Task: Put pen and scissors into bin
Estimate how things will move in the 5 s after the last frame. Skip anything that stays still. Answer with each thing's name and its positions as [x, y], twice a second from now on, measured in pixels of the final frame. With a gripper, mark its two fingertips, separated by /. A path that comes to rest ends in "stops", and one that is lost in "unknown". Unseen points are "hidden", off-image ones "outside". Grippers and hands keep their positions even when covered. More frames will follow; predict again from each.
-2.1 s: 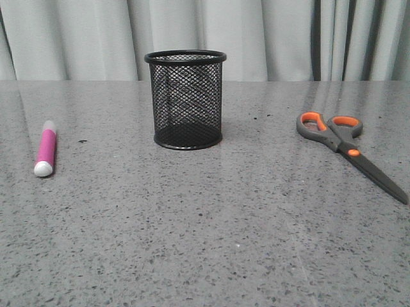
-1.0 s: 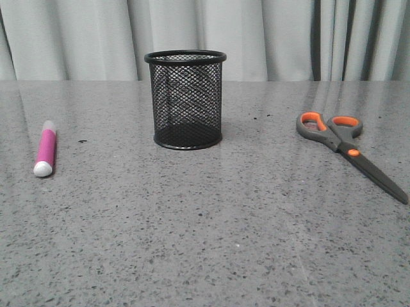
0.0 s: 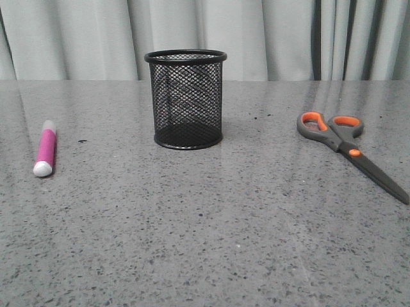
pink pen: [46, 148] [46, 148] [46, 148] [46, 148] [46, 148] [43, 146] [46, 103] [63, 3] [162, 7] [190, 39] [188, 87]
robot's left gripper: outside outside outside [15, 123]/[40, 117] [41, 133]/[67, 133] [40, 144]/[65, 147] [50, 142]/[57, 143] outside outside [198, 19]/[215, 17] outside

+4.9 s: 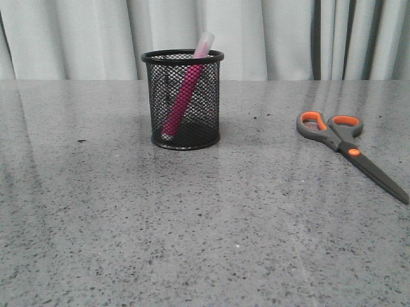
grey and orange scissors: [348, 148] [348, 148] [348, 148] [348, 148] [348, 148] [348, 148] [349, 146] [350, 143] [352, 139] [312, 51] [237, 4]
robot's right gripper: outside outside [360, 98]/[397, 97] [323, 133]/[358, 129] [320, 148]/[354, 143] [318, 149]/[355, 145] [317, 153]/[354, 149] [325, 152]/[347, 150] [328, 146]/[346, 144] [319, 15]/[338, 17] outside

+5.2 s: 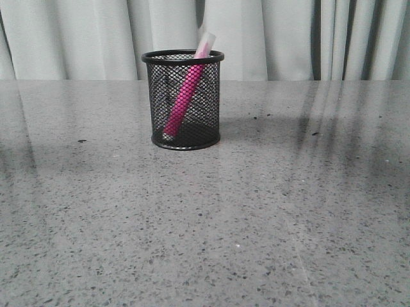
pink pen: [188, 87] [188, 87] [188, 87] [187, 87] [187, 87] [180, 86] [171, 85] [177, 85] stops
grey and orange scissors: [200, 3] [196, 26] [193, 49] [194, 53] [196, 57] [183, 61] [165, 65] stops
robot's right gripper: outside outside [178, 27]/[194, 29] [176, 24]/[194, 26] [174, 28]/[194, 31] [178, 33]/[201, 36] [176, 5]/[202, 10] outside outside stops

